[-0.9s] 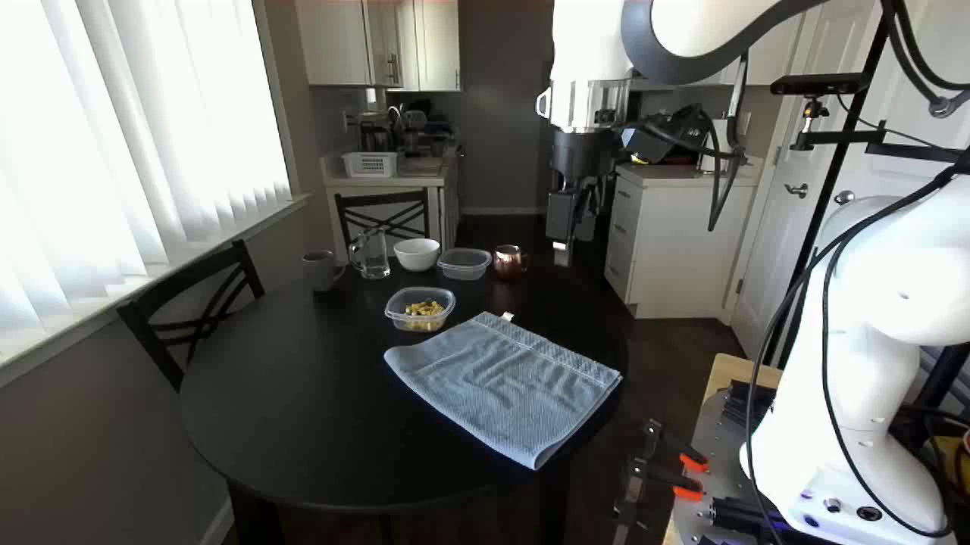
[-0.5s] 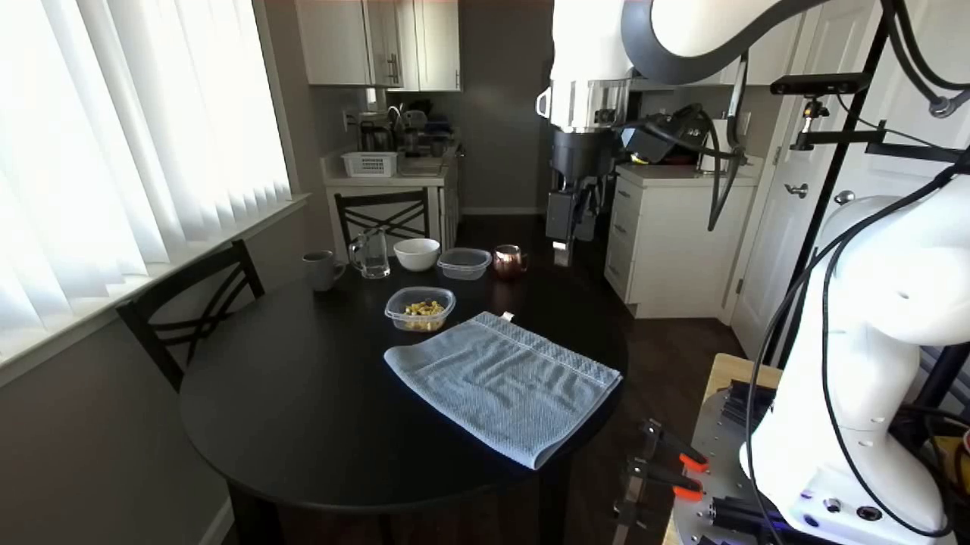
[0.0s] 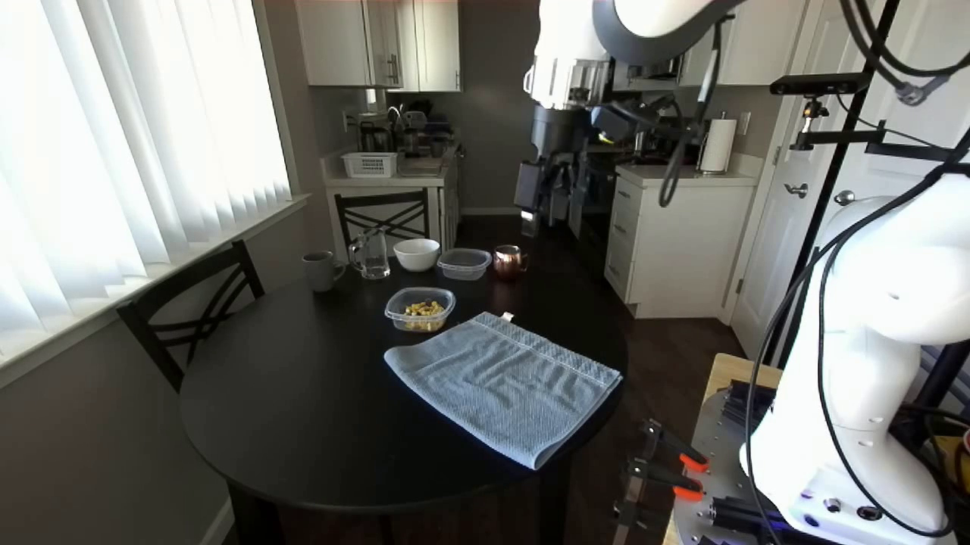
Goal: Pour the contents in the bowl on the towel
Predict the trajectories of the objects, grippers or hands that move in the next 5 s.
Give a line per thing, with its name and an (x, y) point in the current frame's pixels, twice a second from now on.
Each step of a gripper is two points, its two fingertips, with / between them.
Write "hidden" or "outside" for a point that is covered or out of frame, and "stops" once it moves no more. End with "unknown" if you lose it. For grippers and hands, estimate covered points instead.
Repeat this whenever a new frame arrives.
gripper: (557, 216)/(529, 233) (521, 221)/(484, 222) (507, 267)/(468, 264) (506, 269)/(468, 266) (506, 269)/(468, 266) (479, 288)/(440, 283) (475, 303)/(442, 296) (466, 301)/(435, 295) (461, 310)/(431, 304) (466, 311)/(438, 305) (461, 317)/(446, 314)

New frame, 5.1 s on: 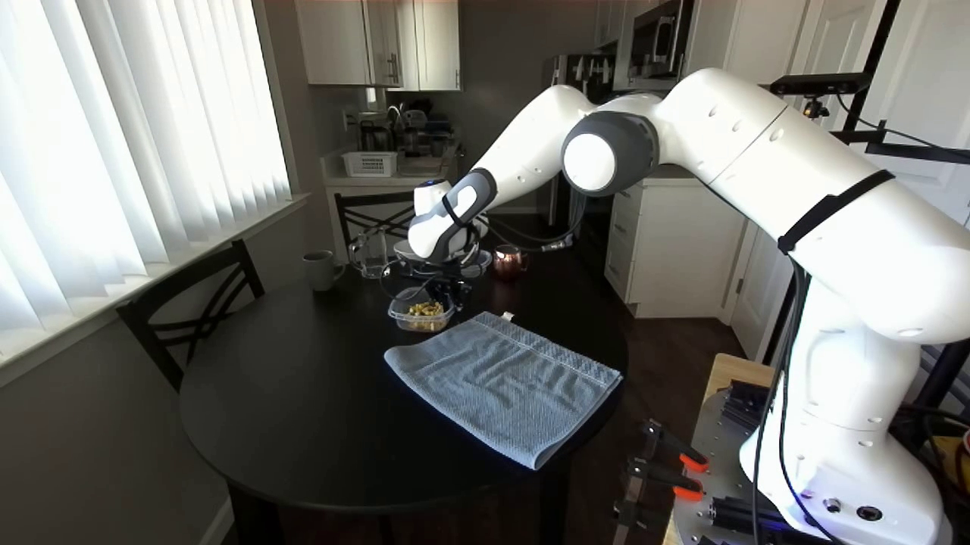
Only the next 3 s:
clear plastic food container: (423, 309) (423, 305) (436, 300) (461, 302) (500, 318) (530, 300) (543, 271)
yellow and white food pieces: (426, 315) (427, 311) (438, 308) (463, 312) (502, 331) (516, 337) (509, 338)
gripper: (459, 317)/(448, 314) (450, 308)/(448, 307) (460, 291)/(458, 291) (478, 281)/(476, 281) (517, 299)/(515, 300) (540, 260)/(539, 263) (538, 212)/(537, 215)

